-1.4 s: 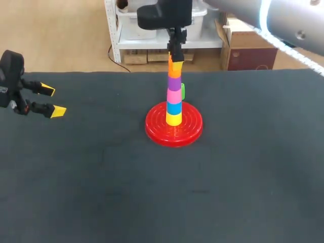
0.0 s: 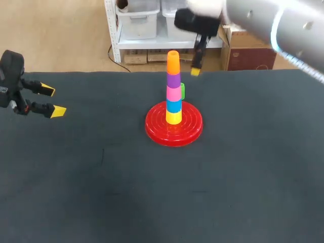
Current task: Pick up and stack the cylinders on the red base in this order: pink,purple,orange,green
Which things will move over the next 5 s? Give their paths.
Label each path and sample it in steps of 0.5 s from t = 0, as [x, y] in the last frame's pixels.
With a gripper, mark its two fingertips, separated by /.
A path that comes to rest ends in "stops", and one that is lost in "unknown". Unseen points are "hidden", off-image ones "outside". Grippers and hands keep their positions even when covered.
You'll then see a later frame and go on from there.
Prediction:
green cylinder: [180, 91] [180, 91] [180, 91] [180, 90] [180, 90] [180, 91] [178, 84] [185, 39] [176, 25] [174, 33] [173, 44]
robot's right gripper: [195, 73]/[198, 56] [189, 89]/[194, 73] [180, 89]/[186, 72] [181, 85]/[184, 74] [179, 86]/[181, 77] [179, 90]/[181, 81] [178, 80]/[179, 75] [184, 35]/[183, 29] [175, 22]/[173, 16] [173, 30]/[170, 24] [172, 40]/[169, 34]

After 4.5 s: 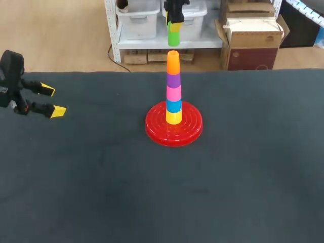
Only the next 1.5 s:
green cylinder: [174, 33] [173, 44] [173, 46] [174, 49]
robot's right gripper: [173, 30]/[170, 24] [172, 40]/[169, 34] [172, 42]/[169, 37] [174, 46]/[171, 40]

